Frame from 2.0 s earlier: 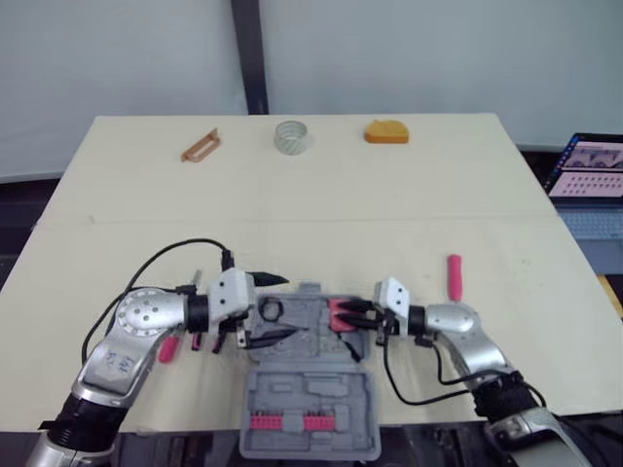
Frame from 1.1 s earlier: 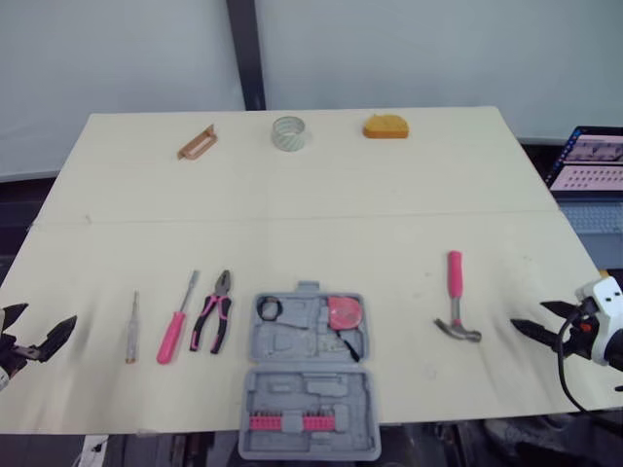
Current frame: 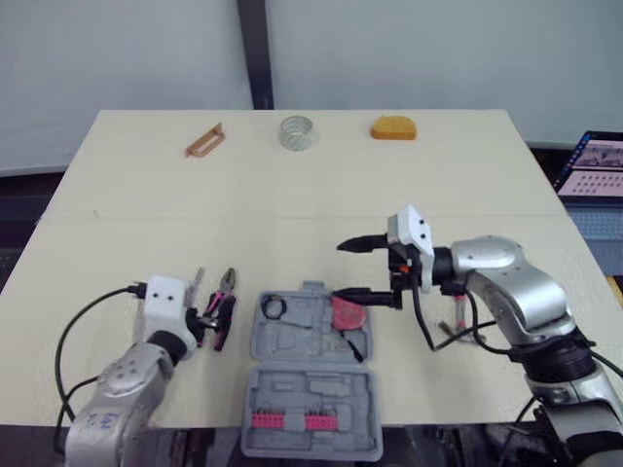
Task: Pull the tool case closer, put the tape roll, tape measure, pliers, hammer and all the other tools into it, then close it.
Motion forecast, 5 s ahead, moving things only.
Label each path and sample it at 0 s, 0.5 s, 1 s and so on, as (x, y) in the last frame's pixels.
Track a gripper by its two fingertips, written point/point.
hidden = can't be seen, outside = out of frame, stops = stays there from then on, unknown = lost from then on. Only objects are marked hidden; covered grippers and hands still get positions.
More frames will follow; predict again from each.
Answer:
pink and black pliers: (218, 309) (218, 309) (219, 309) (220, 308) (220, 279) (243, 272) (265, 276) (275, 286) (282, 298) (287, 313) (292, 328)
clear tester screwdriver: (138, 324) (138, 324) (138, 324) (138, 324) (138, 324) (132, 328) (123, 336) stops
left gripper: (198, 313)/(234, 298) (202, 318)/(238, 309) (207, 316)/(239, 308) (211, 311)/(236, 302) (213, 273)/(235, 270) (244, 259)/(252, 280) (271, 262)/(274, 289) (257, 268)/(261, 304) (233, 275)/(240, 321) (225, 286)/(231, 335) (221, 297)/(225, 349)
right gripper: (337, 248)/(332, 293) (327, 242)/(328, 290) (327, 243)/(329, 290) (328, 243)/(329, 290) (325, 236)/(327, 283) (302, 226)/(305, 272) (293, 243)/(297, 288) (298, 263)/(301, 297) (306, 282)/(307, 302) (310, 299)/(311, 316) (313, 316)/(314, 333)

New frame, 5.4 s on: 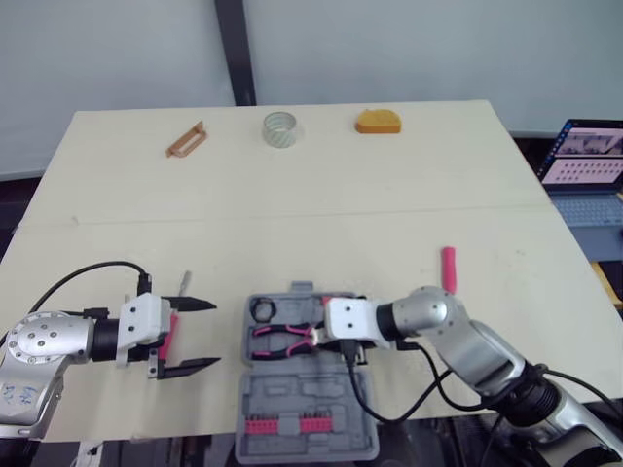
left gripper: (217, 306)/(221, 359) (221, 306)/(226, 357) (223, 306)/(228, 356) (226, 302)/(232, 352) (229, 297)/(236, 347) (232, 302)/(239, 352) (232, 303)/(239, 353) (225, 295)/(235, 344) (154, 291)/(179, 328) (53, 307)/(93, 329) (46, 324)/(85, 345)
right gripper: (315, 329)/(316, 345) (313, 329)/(313, 345) (310, 330)/(310, 346) (296, 326)/(298, 340) (279, 320)/(283, 332) (283, 328)/(285, 333) (283, 331)/(285, 335) (297, 312)/(300, 316) (390, 281)/(382, 292) (504, 279)/(478, 299) (506, 291)/(481, 311)

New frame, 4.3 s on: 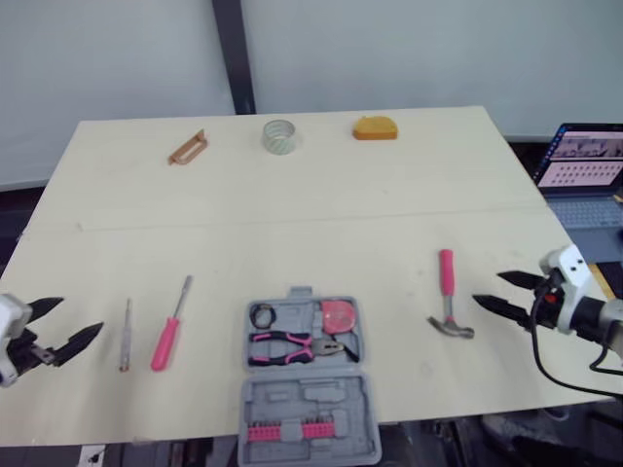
pink and black pliers: (296, 347) (296, 347) (296, 347) (298, 347) (301, 345) (302, 341) (304, 327) (306, 314) (306, 304) stops
grey tool case: (308, 378) (308, 378) (308, 378) (309, 378) (310, 376) (310, 373) (313, 357) (314, 343) (314, 332) stops
clear tester screwdriver: (128, 335) (128, 335) hidden hidden (135, 327) (139, 325) stops
left gripper: (64, 299)/(103, 323) (35, 319)/(77, 339) (131, 323)/(153, 350) (215, 346)/(222, 363) (247, 366)/(250, 369) (255, 360)/(260, 363) (260, 344)/(264, 347) (262, 330)/(266, 333) (264, 321)/(268, 324) stops
right gripper: (496, 274)/(472, 296) (515, 285)/(488, 305) (445, 302)/(432, 324) (387, 336)/(384, 350) (368, 363)/(366, 367) (364, 362)/(362, 365) (364, 347)/(362, 349) (363, 333)/(361, 336) (362, 322)/(360, 325) stops

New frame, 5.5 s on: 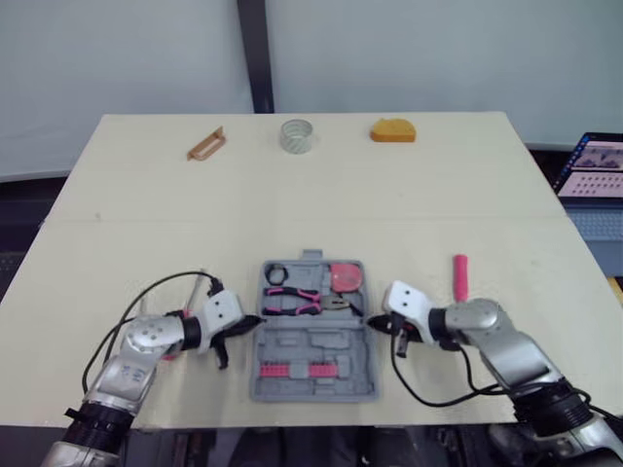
clear tester screwdriver: (141, 324) (136, 328) (131, 331) (129, 332) (131, 329) (132, 328) (131, 328) (126, 329) (141, 302) (210, 275) (283, 304)
left gripper: (262, 318)/(266, 321) (161, 318)/(183, 320) (60, 317)/(100, 318) (19, 320)/(69, 318) (67, 326)/(114, 320) (100, 331)/(144, 322) (116, 331)/(141, 324) (120, 330)/(131, 327) (136, 303)/(144, 305) (201, 273)/(205, 283) (264, 301)/(267, 312)
right gripper: (368, 320)/(366, 323) (439, 297)/(424, 302) (510, 274)/(482, 280) (503, 252)/(474, 268) (377, 233)/(367, 270) (325, 226)/(324, 272) (324, 226)/(324, 273) (321, 226)/(322, 274) (326, 230)/(328, 280) (348, 250)/(349, 300) (366, 274)/(364, 322)

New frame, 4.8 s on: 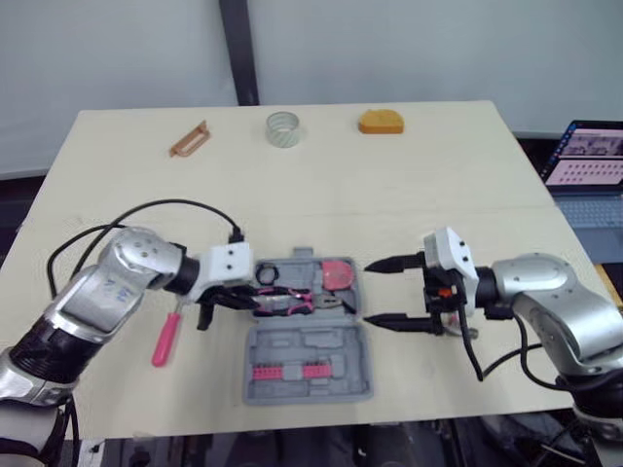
pink and black pliers: (300, 303) (306, 301) (306, 301) (306, 301) (306, 301) (306, 301) (306, 299) (308, 293) stops
grey tool case: (310, 330) (313, 327) (313, 327) (313, 327) (313, 327) (313, 327) (314, 325) (314, 320) stops
clear tester screwdriver: (274, 297) (296, 315) (309, 323) (314, 327) (315, 330) (312, 331) (312, 329) (312, 323) stops
left gripper: (259, 292)/(261, 306) (273, 315)/(275, 322) (289, 322)/(292, 329) (297, 326)/(300, 332) (300, 329)/(304, 335) (299, 330)/(302, 336) (300, 327)/(303, 338) (302, 321)/(305, 346) (303, 306)/(307, 335) (304, 286)/(309, 308) (310, 313)/(313, 317)
right gripper: (363, 270)/(363, 318) (370, 281)/(366, 328) (370, 283)/(367, 332) (371, 287)/(368, 336) (373, 290)/(371, 339) (375, 291)/(372, 340) (376, 291)/(372, 339) (378, 291)/(373, 338) (378, 289)/(374, 338) (379, 287)/(375, 336) (384, 283)/(378, 331)

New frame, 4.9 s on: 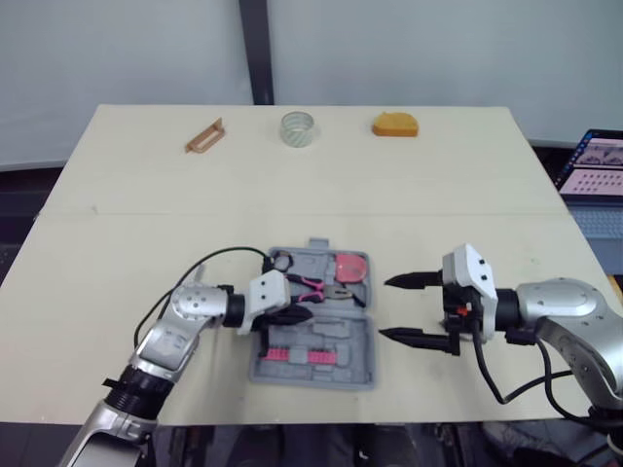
left gripper: (311, 311)/(313, 316) (308, 316)/(311, 320) (309, 315)/(312, 319) (310, 317)/(313, 321) (311, 319)/(313, 323) (310, 320)/(313, 324) (310, 322)/(313, 326) (310, 324)/(313, 327) (310, 325)/(313, 329) (306, 317)/(311, 327) (290, 282)/(299, 317)
right gripper: (384, 283)/(378, 331) (384, 283)/(378, 331) (386, 286)/(381, 333) (386, 289)/(381, 337) (386, 290)/(382, 338) (387, 291)/(383, 339) (387, 291)/(383, 339) (387, 291)/(383, 338) (387, 291)/(383, 338) (393, 287)/(387, 333) (413, 270)/(403, 313)

